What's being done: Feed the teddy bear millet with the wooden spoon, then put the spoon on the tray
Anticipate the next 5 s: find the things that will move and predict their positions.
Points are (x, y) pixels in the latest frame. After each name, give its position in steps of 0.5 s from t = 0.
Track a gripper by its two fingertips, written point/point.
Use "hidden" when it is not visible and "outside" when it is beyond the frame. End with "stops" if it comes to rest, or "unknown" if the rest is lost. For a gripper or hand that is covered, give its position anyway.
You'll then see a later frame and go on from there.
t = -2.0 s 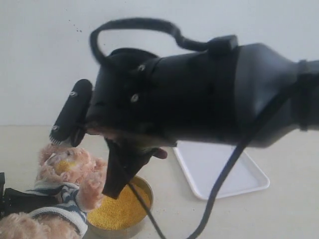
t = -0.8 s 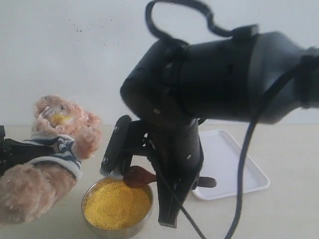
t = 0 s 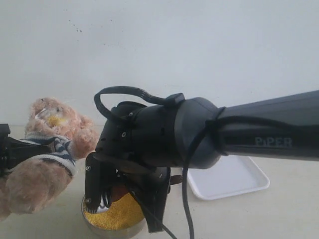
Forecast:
wooden spoon: (141, 187) (140, 195) (139, 205) (139, 209) (139, 210) (139, 212) (142, 199) (148, 189) (147, 200) (146, 203) (152, 204)
robot's right gripper: (158, 191)/(157, 182) (162, 204)/(161, 195) (157, 214)/(157, 205) (152, 220)/(154, 211) (153, 211)/(155, 203) (155, 225)/(157, 216) (151, 216)/(154, 207) (167, 202)/(169, 194) (155, 218)/(158, 209) (161, 208)/(164, 200) (162, 219)/(166, 213)

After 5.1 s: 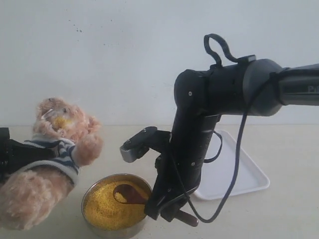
wooden spoon: (153, 204) (161, 204) (152, 195) (146, 189) (138, 182) (127, 150) (97, 163) (83, 161) (82, 151) (82, 149) hidden
teddy bear in striped sweater: (49, 163) (49, 179) (45, 186) (48, 205) (51, 208) (52, 207) stops
robot's left gripper: (51, 171)/(57, 156) (44, 177)/(50, 161) (30, 210)/(39, 195) (32, 237)/(41, 220) (35, 237)/(44, 220) (35, 236)/(44, 219) (35, 236)/(44, 219) (36, 234)/(44, 217) stops
robot's right gripper: (164, 220)/(168, 214) (169, 219)/(173, 214) (163, 209)/(168, 205) (157, 203)/(162, 199) (149, 206)/(154, 203) (129, 159)/(135, 156) (100, 181)/(106, 175) (102, 175)/(107, 166) (102, 165)/(105, 155) (105, 160)/(108, 151) (104, 170)/(107, 160)

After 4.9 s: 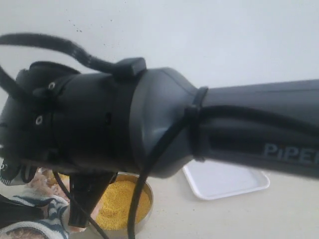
wooden spoon: hidden hidden hidden hidden hidden (149, 50) (222, 53) (218, 125) (221, 158) (222, 161) (223, 163)
teddy bear in striped sweater: (51, 206) (51, 206) hidden hidden (50, 202) (52, 198) (50, 190) (50, 187) stops
robot's left gripper: (36, 233)/(44, 216) (36, 233)/(44, 215) (36, 233)/(44, 215) (37, 232)/(44, 214) (38, 228)/(45, 210) (41, 225)/(47, 207) (41, 215)/(46, 197) (41, 210)/(46, 193) stops
robot's right gripper: (109, 170)/(111, 161) (111, 163)/(114, 154) (110, 158)/(112, 148) (111, 164)/(114, 154) (118, 148)/(125, 137) (161, 91)/(169, 82) (236, 58)/(245, 53) (222, 150)/(227, 147) (224, 172)/(230, 170) (222, 174)/(231, 171) (221, 172)/(234, 169)

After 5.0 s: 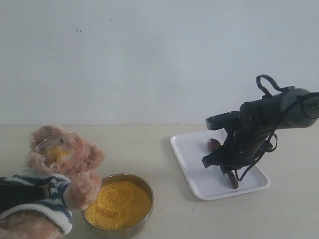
teddy bear in striped sweater: (50, 187) (50, 187) (50, 188) (49, 186) (48, 183) (47, 180) (47, 179) (47, 178) (47, 178) (44, 177) (37, 174)
robot's left gripper: (41, 210)/(46, 194) (41, 212)/(46, 196) (41, 213)/(47, 197) (40, 208)/(46, 192) (40, 206)/(46, 190) (40, 202)/(45, 186) (39, 197)/(45, 183) (40, 197)/(45, 183) (40, 197)/(45, 183) (39, 195)/(44, 181) (24, 182)/(34, 170)
robot's right gripper: (221, 172)/(234, 169) (258, 152)/(258, 152) (269, 145)/(269, 145) outside outside outside outside outside outside outside outside

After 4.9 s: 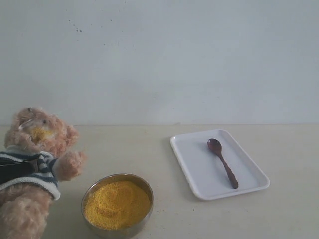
teddy bear in striped sweater: (35, 171) (46, 187) (48, 194) (49, 199) (48, 196) (45, 186) (46, 182) stops
robot's left gripper: (25, 182)/(34, 169) (42, 199)/(52, 189) (45, 214)/(55, 202) (37, 222)/(59, 199) (33, 210)/(56, 188) outside/(21, 166) outside outside stops

